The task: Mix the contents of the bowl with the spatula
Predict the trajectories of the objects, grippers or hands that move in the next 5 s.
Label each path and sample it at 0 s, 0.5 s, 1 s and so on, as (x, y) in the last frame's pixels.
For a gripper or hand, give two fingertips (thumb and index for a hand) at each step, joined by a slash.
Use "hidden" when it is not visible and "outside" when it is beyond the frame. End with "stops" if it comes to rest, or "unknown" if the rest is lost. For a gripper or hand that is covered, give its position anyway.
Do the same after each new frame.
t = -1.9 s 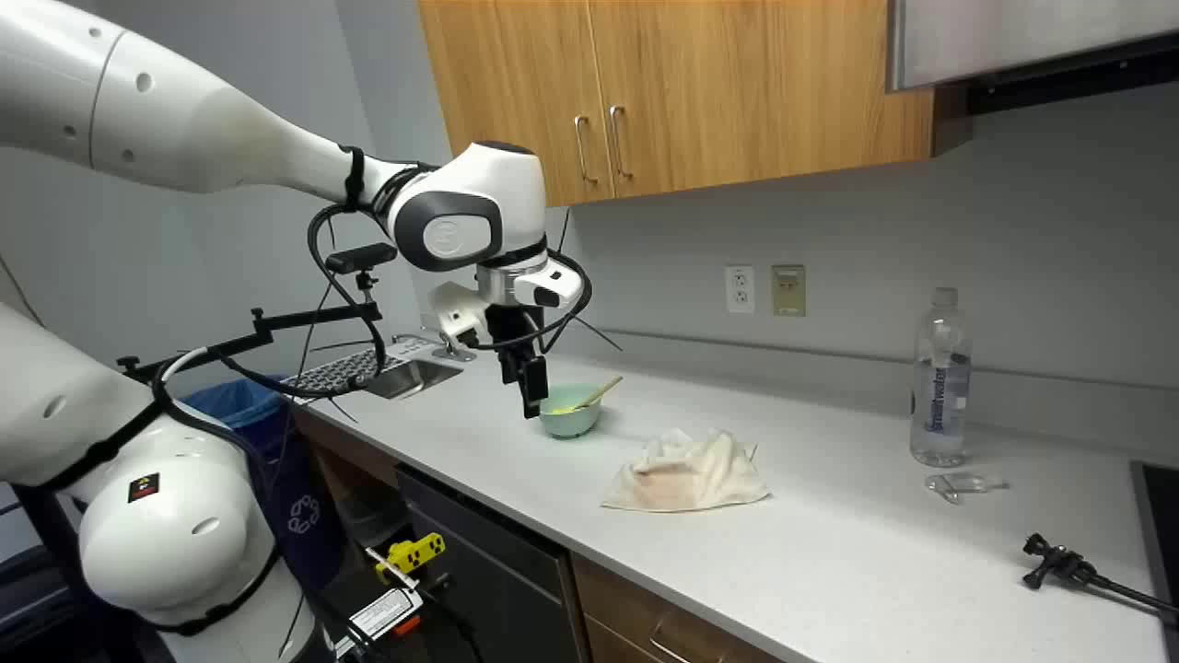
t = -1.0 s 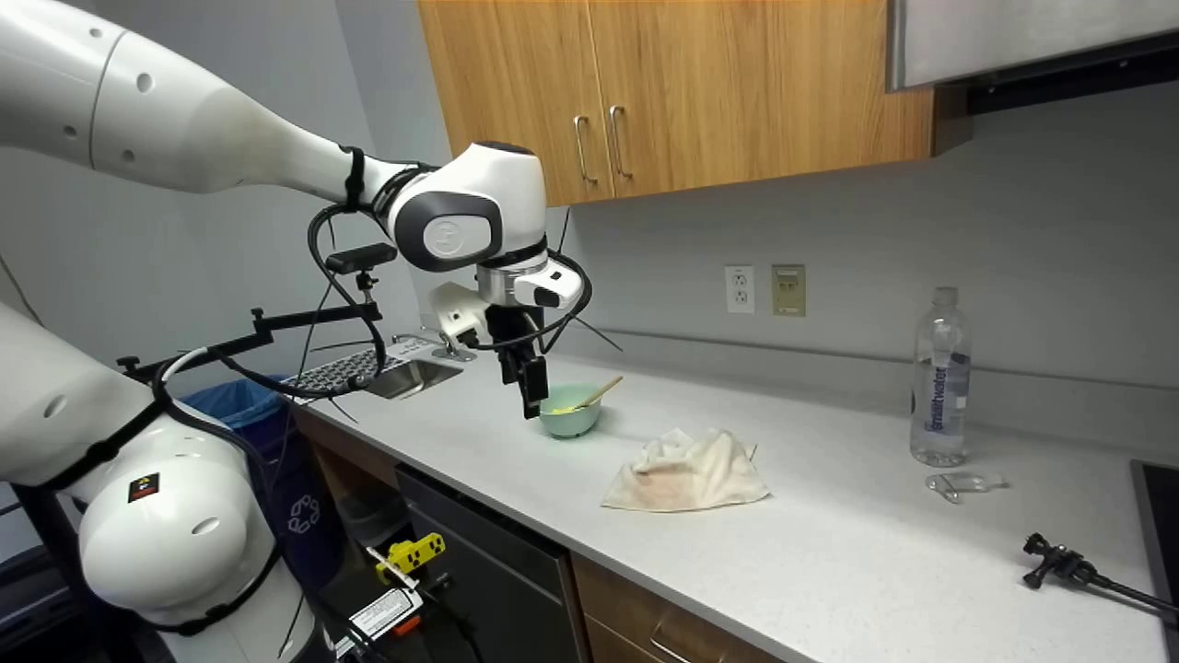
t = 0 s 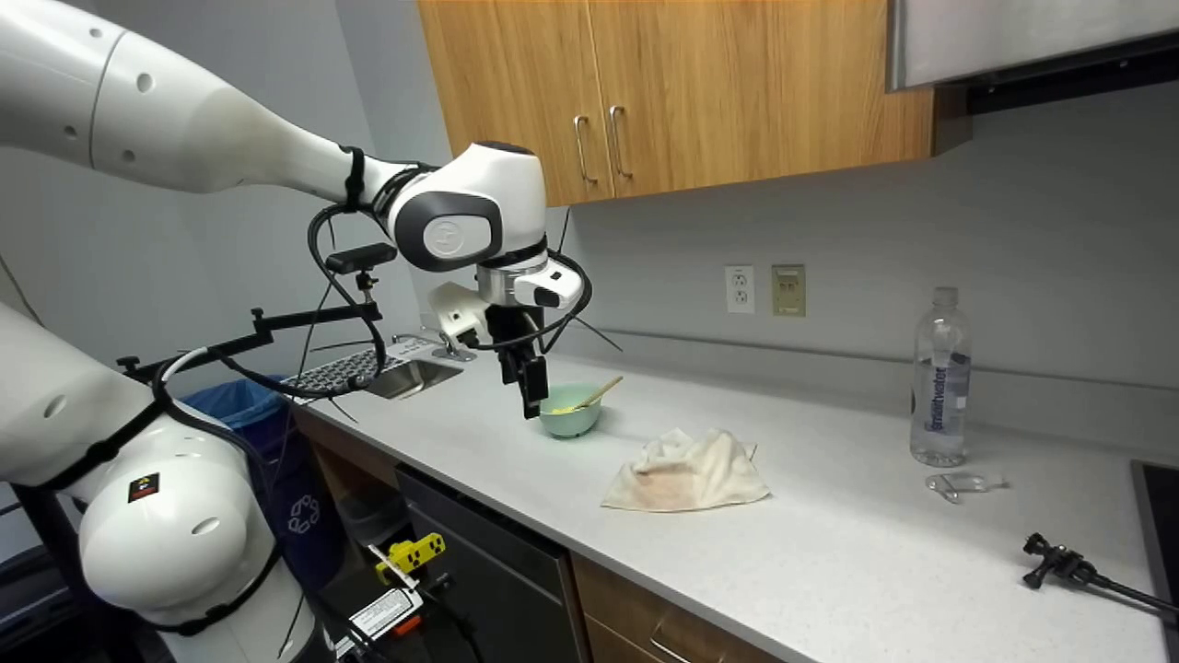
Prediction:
gripper: (532, 416)/(512, 385) (532, 416)/(511, 385) (531, 421)/(505, 397) (527, 426)/(488, 417) (521, 416)/(475, 417) (518, 414)/(472, 416) (542, 394)/(496, 406) (577, 343)/(535, 363) (584, 342)/(544, 361) (590, 348)/(549, 370) (597, 351)/(559, 373)

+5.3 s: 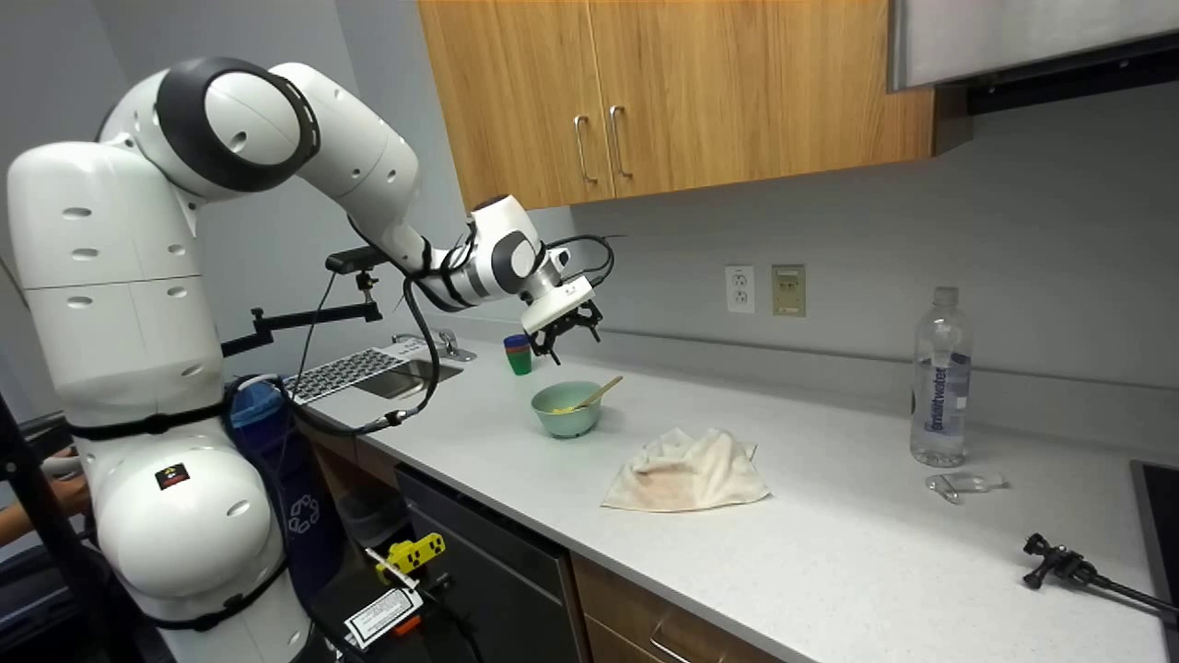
human hand: (77, 477)/(92, 492) (81, 483)/(94, 496) (81, 488)/(94, 498) (74, 495)/(89, 502) (56, 514)/(75, 522) (37, 535)/(59, 546) (31, 544)/(55, 557) (31, 548)/(56, 562) (31, 549)/(57, 564) (30, 540)/(54, 555) (30, 511)/(52, 524)
gripper: (596, 340)/(560, 361) (575, 354)/(540, 369) (573, 365)/(557, 370) (560, 385)/(560, 385) (557, 395)/(557, 395) (553, 412)/(553, 412) (551, 425)/(551, 425) (552, 433)/(552, 433) (564, 439)/(563, 439) (572, 435)/(572, 435) (571, 420)/(571, 420)

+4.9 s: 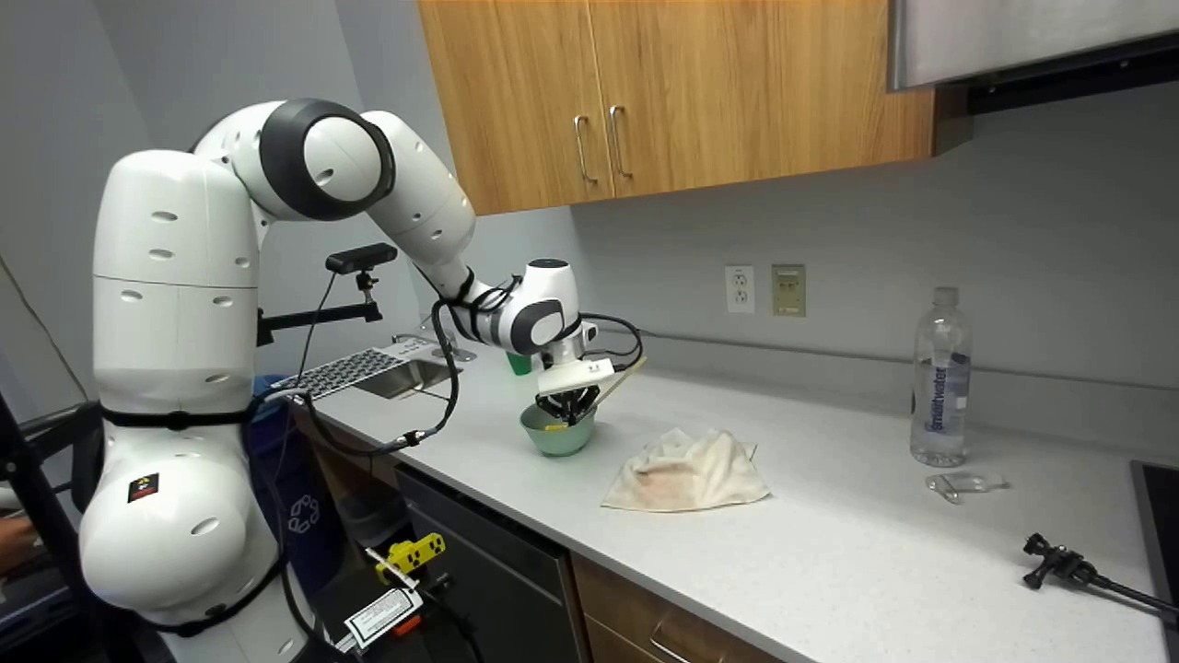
human hand: (28, 521)/(48, 536) (39, 484)/(63, 493) (63, 476)/(91, 468) (67, 498)/(92, 497) (75, 509)/(95, 514) (81, 520)/(98, 531) (81, 531)/(99, 542) outside outside outside outside
gripper: (573, 429)/(573, 429) (570, 386)/(569, 386) (595, 359)/(582, 366) (623, 340)/(589, 355) (634, 353)/(594, 363) (635, 357)/(598, 359) (640, 368)/(603, 366) (639, 368)/(603, 364) (645, 371)/(609, 365) (635, 370)/(613, 365) (626, 366)/(623, 365)

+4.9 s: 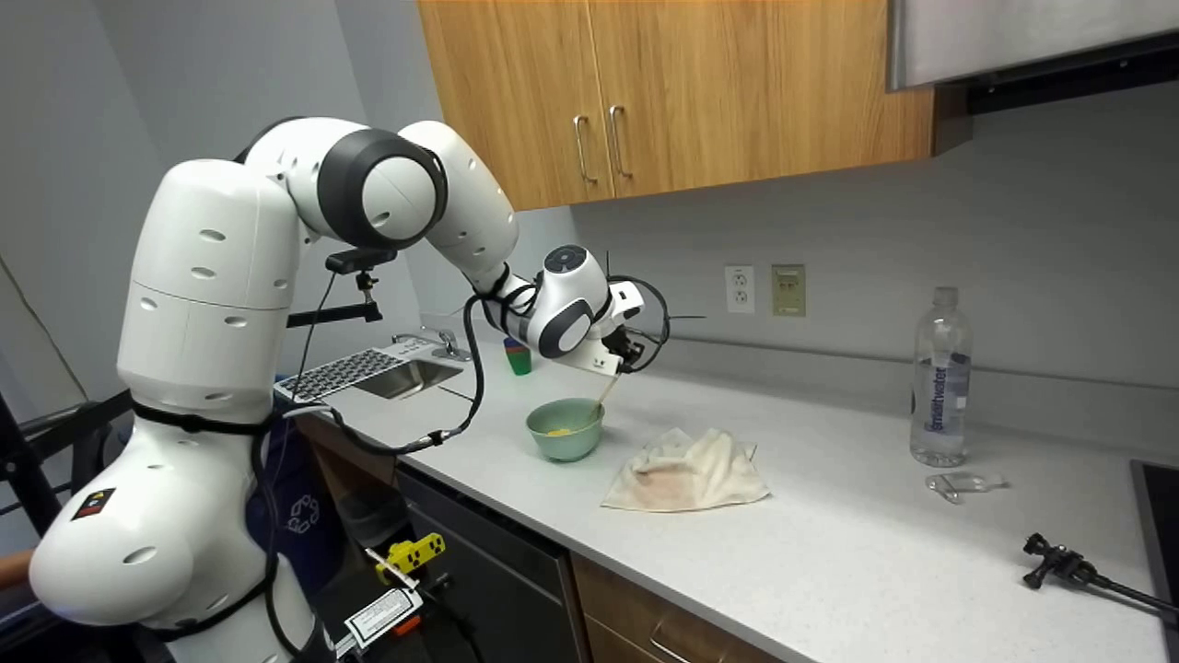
green bowl: (566, 429) (602, 444) (602, 444) (602, 444) (602, 444) (602, 444) (602, 444) (606, 447) (615, 455) stops
yellow spatula with wooden handle: (599, 402) (614, 414) (619, 416) (619, 416) (619, 416) (619, 416) (619, 416) (623, 417) (630, 414) (621, 397) (614, 389)
human hand: outside outside outside outside outside outside outside outside (68, 516)/(86, 525) (32, 522)/(50, 525) (4, 538)/(20, 537)
gripper: (627, 367)/(622, 366) (626, 366)/(623, 366) (637, 370)/(613, 366) (644, 367)/(607, 365) (663, 375)/(625, 378) (666, 374)/(628, 379) (667, 382)/(633, 386) (660, 393)/(648, 394) (644, 379)/(640, 379) (630, 352)/(626, 353) (622, 340)/(618, 341)

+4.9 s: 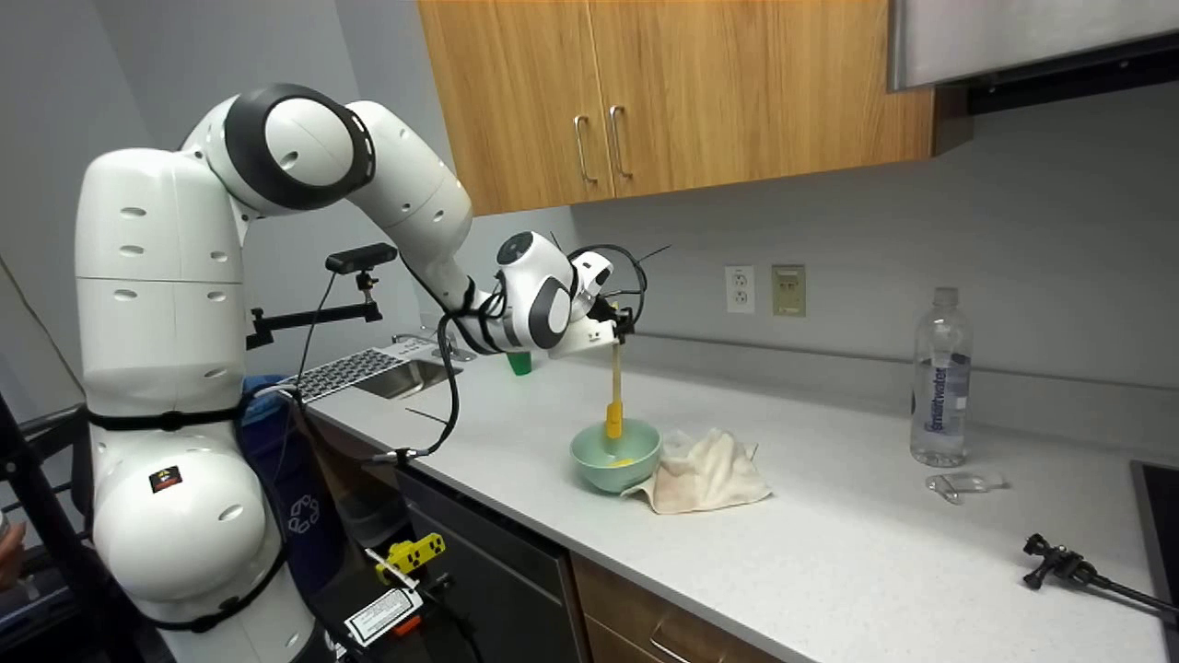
yellow spatula with wooden handle: (615, 385) (610, 398) (613, 399) (624, 401) (636, 403) (640, 398) (626, 398) (619, 403) (630, 411) (640, 413) (641, 408)
human hand: (6, 527)/(24, 525) (3, 568)/(14, 568) (21, 580)/(52, 572) (31, 579)/(64, 581) (39, 576)/(72, 591) (37, 564)/(64, 580) (18, 549)/(50, 556) (10, 583)/(36, 579) (28, 580)/(56, 587) (42, 575)/(72, 590) (41, 570)/(69, 587)
gripper: (624, 340)/(620, 341) (615, 349)/(611, 350) (617, 352)/(613, 353) (632, 363)/(628, 363) (642, 363)/(638, 364) (646, 352)/(642, 353) (631, 350)/(627, 350) (626, 359)/(622, 359) (634, 372)/(630, 372) (653, 367)/(649, 368) (654, 357)/(650, 357)

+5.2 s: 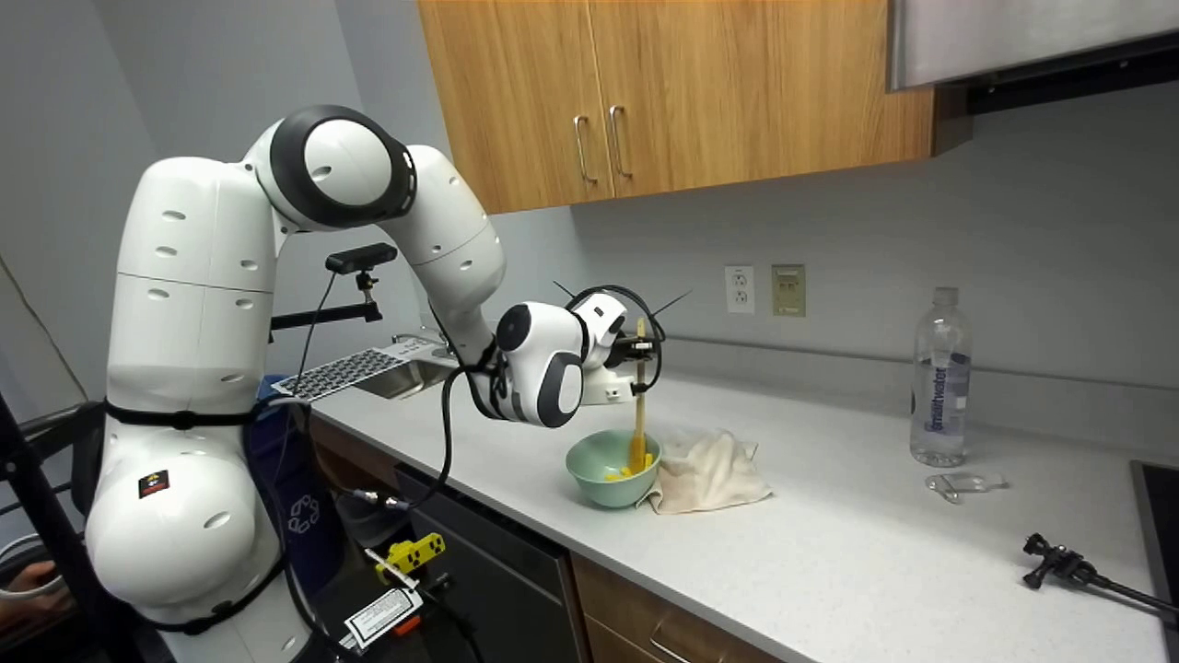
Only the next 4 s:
human hand: (41, 567)/(66, 586) (25, 557)/(52, 563) (18, 552)/(47, 557) (9, 543)/(37, 543) outside outside outside outside outside
gripper: (649, 355)/(645, 356) (634, 351)/(630, 352) (635, 352)/(626, 353) (639, 362)/(609, 366) (630, 364)/(592, 370) (591, 356)/(552, 366) (566, 314)/(528, 331) (548, 288)/(511, 308) (549, 289)/(511, 309)

